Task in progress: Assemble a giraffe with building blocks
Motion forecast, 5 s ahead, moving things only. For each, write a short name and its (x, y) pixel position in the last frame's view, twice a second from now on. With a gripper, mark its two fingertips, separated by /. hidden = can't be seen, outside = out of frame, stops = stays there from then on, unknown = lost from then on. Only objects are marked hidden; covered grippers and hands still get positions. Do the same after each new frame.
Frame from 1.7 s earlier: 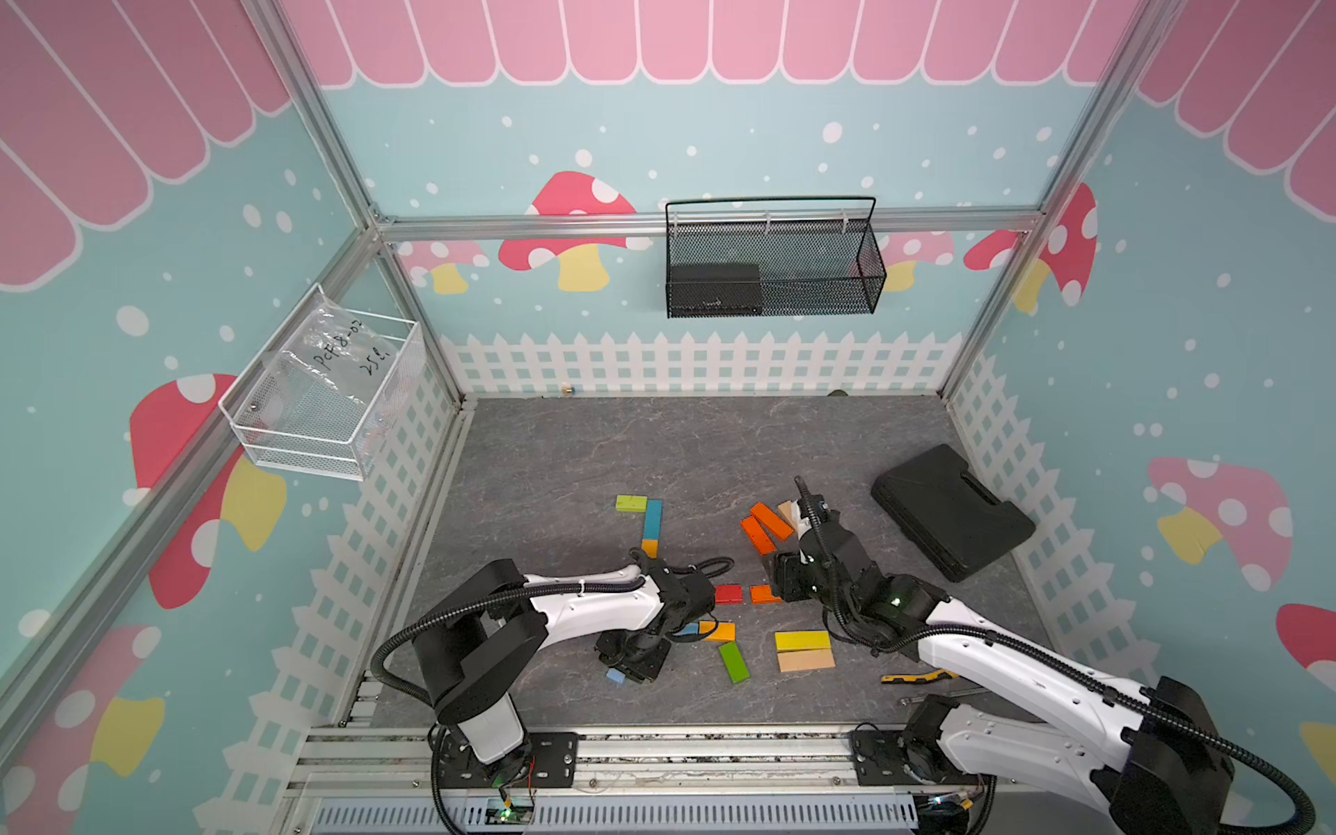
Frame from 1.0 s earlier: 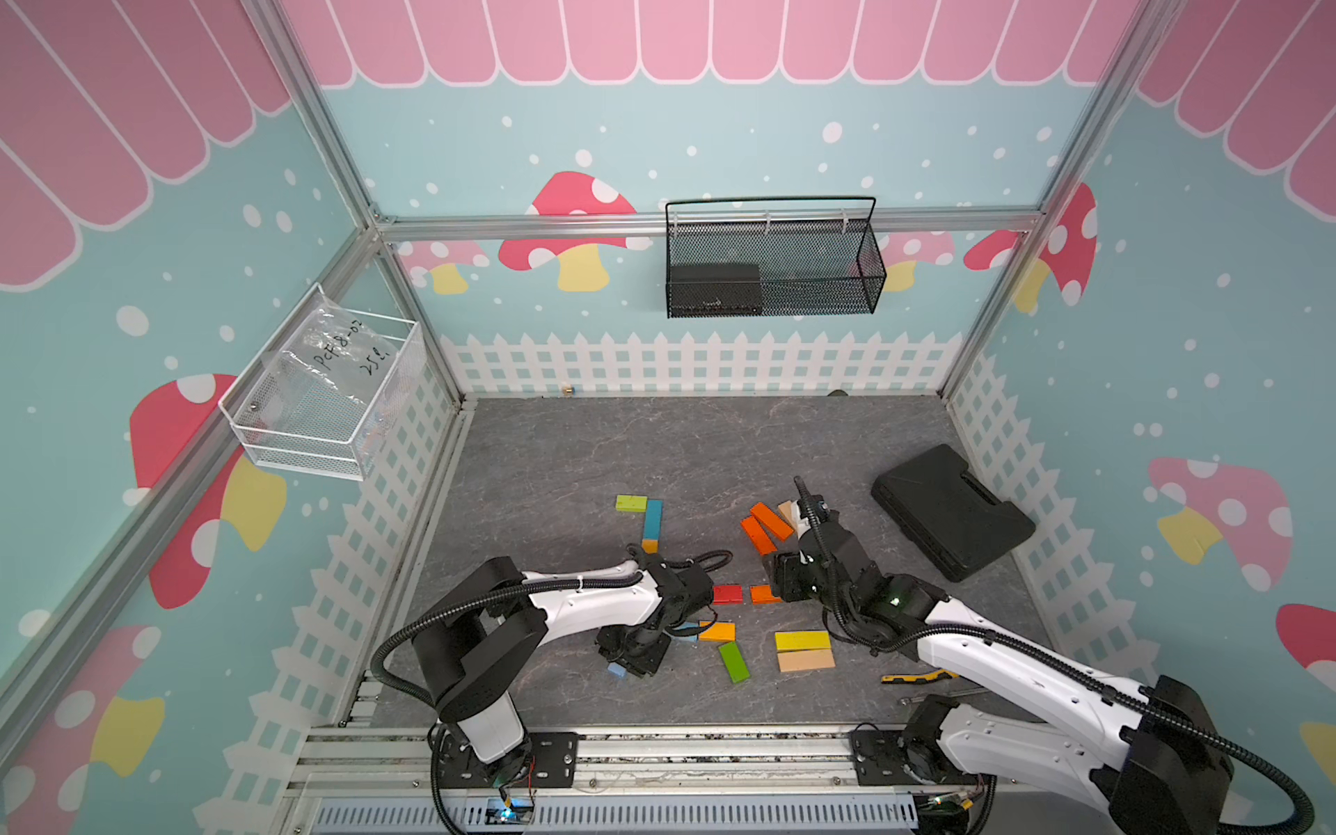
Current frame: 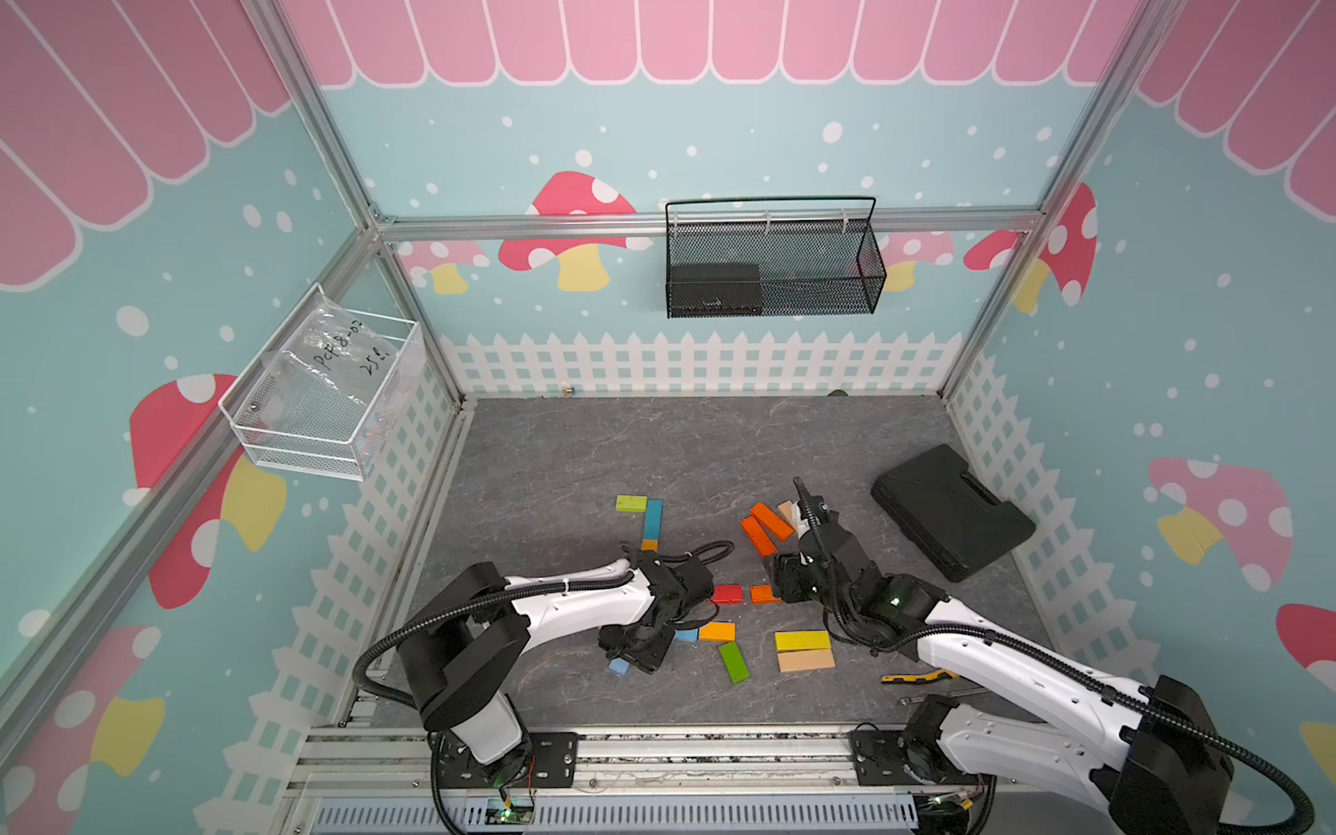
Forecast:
orange block: (758, 536) (758, 536) (758, 536) (758, 536) (758, 536) (762, 536) (779, 536) (812, 547) hidden hidden hidden
orange block: (772, 522) (772, 522) (772, 522) hidden hidden hidden hidden (814, 509) stops
natural wood block: (795, 518) (795, 518) (796, 518) (796, 520) (797, 522) (802, 523) (814, 520) hidden hidden (833, 509) (833, 509)
robot's left gripper: (616, 650)/(641, 663) (624, 595)/(653, 607) (561, 464)/(612, 465) (563, 489)/(604, 480) (571, 507)/(610, 498) stops
robot's right gripper: (766, 559)/(799, 556) (764, 551)/(797, 548) (754, 531)/(791, 528) (744, 529)/(779, 525) (737, 531)/(767, 527) (737, 531)/(764, 527) (772, 526)/(792, 524) (805, 539)/(833, 538) (757, 507)/(797, 494) (724, 589)/(740, 560) (712, 608)/(722, 575)

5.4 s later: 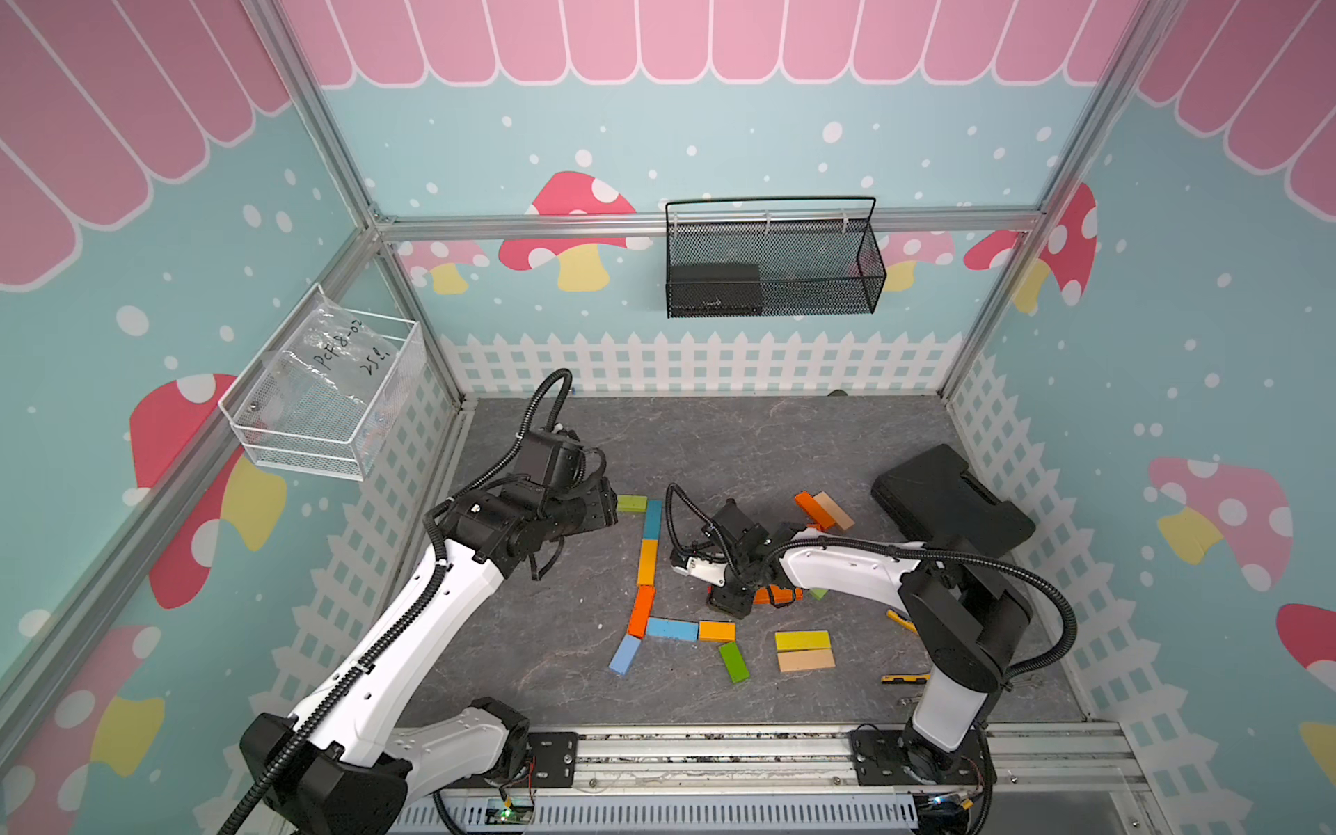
robot's right gripper: (713, 607)/(722, 577) (731, 571)/(737, 561) (735, 502)/(743, 493) (729, 478)/(731, 466) (744, 494)/(744, 483) (754, 495)/(754, 484) (748, 503)/(748, 476) (744, 490)/(748, 441) (750, 597)/(759, 548) (768, 617)/(778, 573) (773, 603)/(779, 575)

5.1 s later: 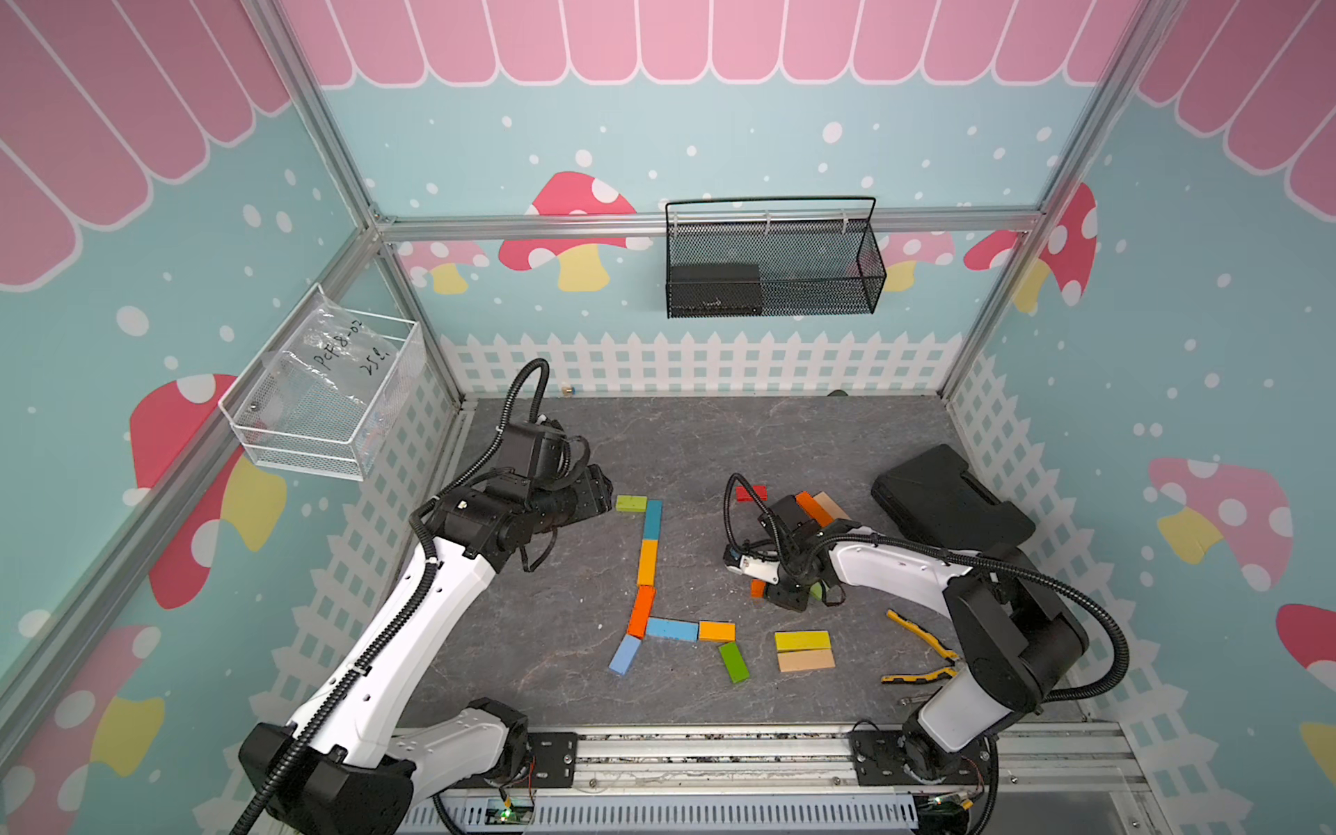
orange block: (774, 593) (764, 559) (777, 547) (780, 550) (775, 535) (769, 529) (768, 526) stops
robot's left gripper: (572, 498)/(610, 486) (598, 507)/(637, 499) (638, 559)/(673, 553) (645, 553)/(679, 547) (646, 555)/(680, 549) (639, 551)/(673, 544) stops
robot's right gripper: (771, 599)/(776, 578) (761, 562)/(768, 550) (767, 543)/(780, 538) (770, 553)/(782, 550) (766, 529)/(778, 528) (761, 527)/(773, 527) (761, 521)/(773, 521) (757, 518)/(770, 518) (754, 517)/(774, 517) (753, 513)/(771, 513) (753, 500)/(782, 500)

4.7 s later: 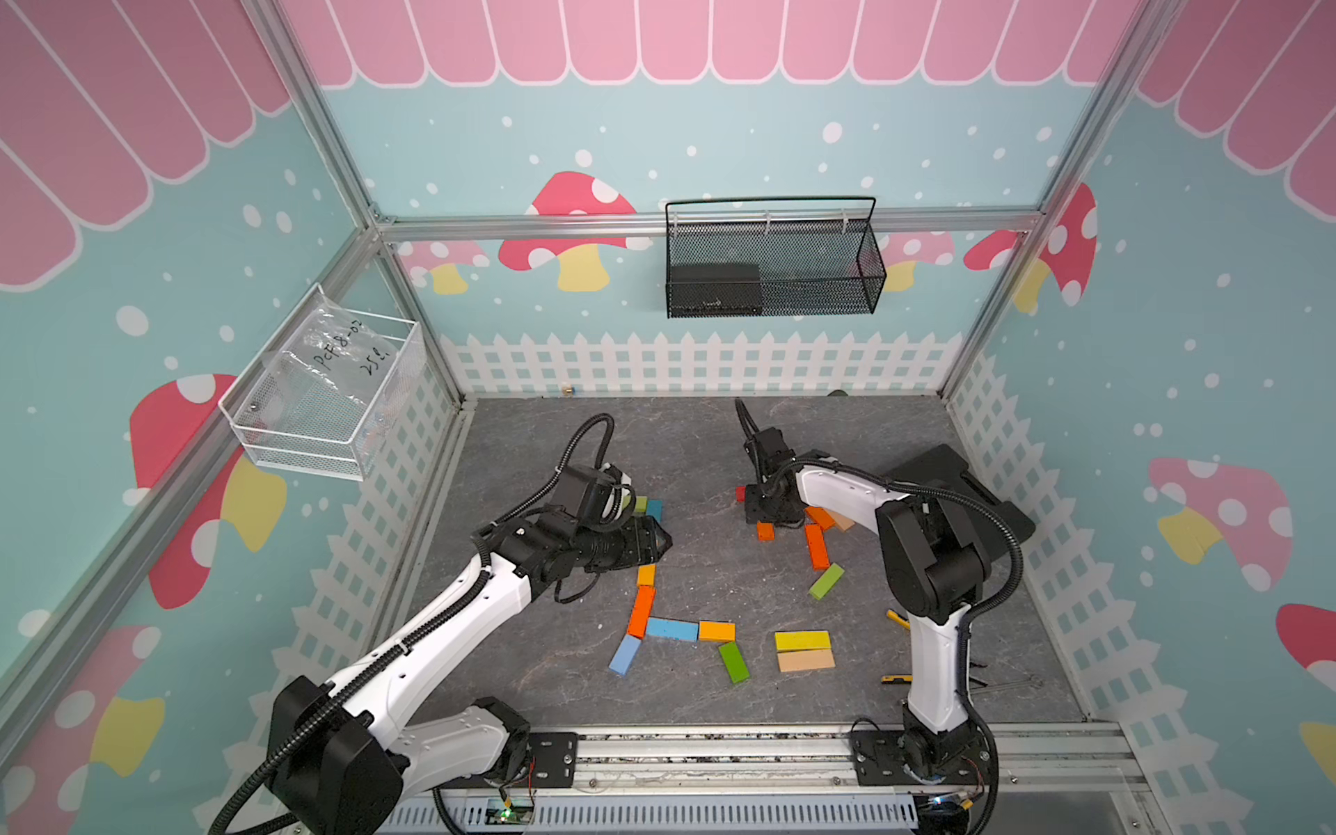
orange block: (816, 545) hidden hidden (815, 545) (808, 547) (792, 565) (781, 578) (772, 568) stops
robot's left gripper: (636, 549)/(670, 542) (635, 548)/(670, 541) (665, 558)/(700, 555) (668, 555)/(703, 552) (667, 554)/(703, 551) (660, 553)/(697, 550) stops
robot's right gripper: (751, 514)/(776, 514) (770, 497)/(800, 498) (807, 558)/(839, 560) (807, 554)/(830, 555) (798, 549)/(811, 548) (777, 562)/(790, 561) (774, 580)/(787, 579) (764, 572)/(777, 572) (763, 569)/(776, 569) (765, 568)/(778, 568) (757, 566)/(789, 566)

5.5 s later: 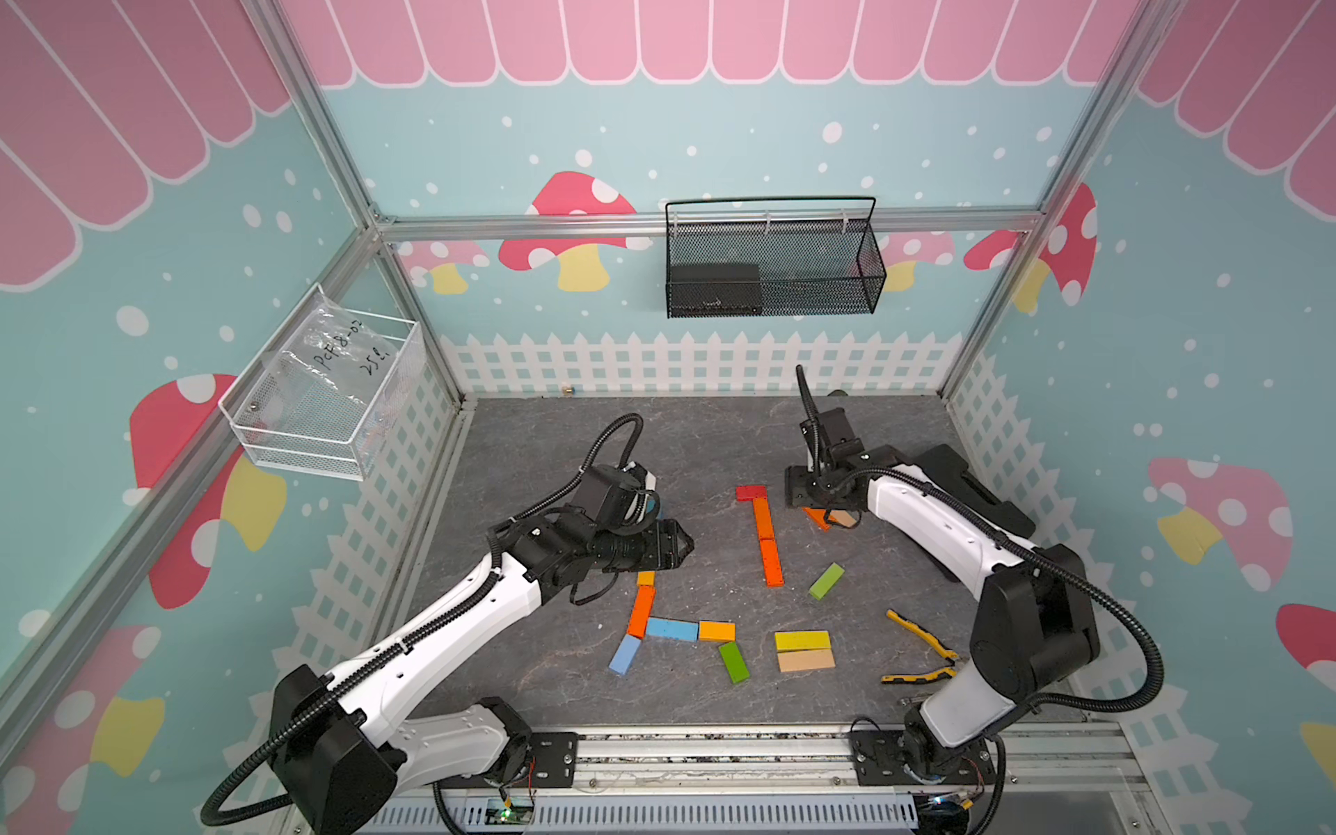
orange block: (814, 509) (814, 509) (814, 509) (814, 510) (813, 512) (810, 520) (803, 557) (791, 608) (785, 624) (786, 616) (788, 613)
robot's right gripper: (788, 492)/(822, 493) (800, 499)/(829, 499) (791, 501)/(818, 500) (782, 481)/(808, 478) (789, 503)/(813, 500) (799, 520)/(816, 518) (793, 529)/(808, 529) (775, 606)/(790, 606) (771, 625)/(786, 626) (770, 617)/(784, 618) (790, 596)/(805, 598)

